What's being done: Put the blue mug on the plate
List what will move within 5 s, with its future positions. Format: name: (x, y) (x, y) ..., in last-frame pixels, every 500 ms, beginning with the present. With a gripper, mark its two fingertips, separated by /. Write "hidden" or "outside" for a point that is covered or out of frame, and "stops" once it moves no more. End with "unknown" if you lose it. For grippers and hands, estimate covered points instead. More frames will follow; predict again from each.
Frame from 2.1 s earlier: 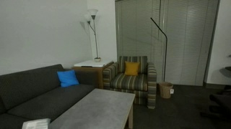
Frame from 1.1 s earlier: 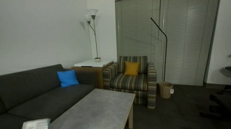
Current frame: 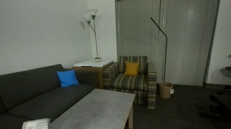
gripper: outside outside (12, 114)/outside (9, 119)/outside (49, 123)/outside (56, 128)/outside outside outside outside outside outside

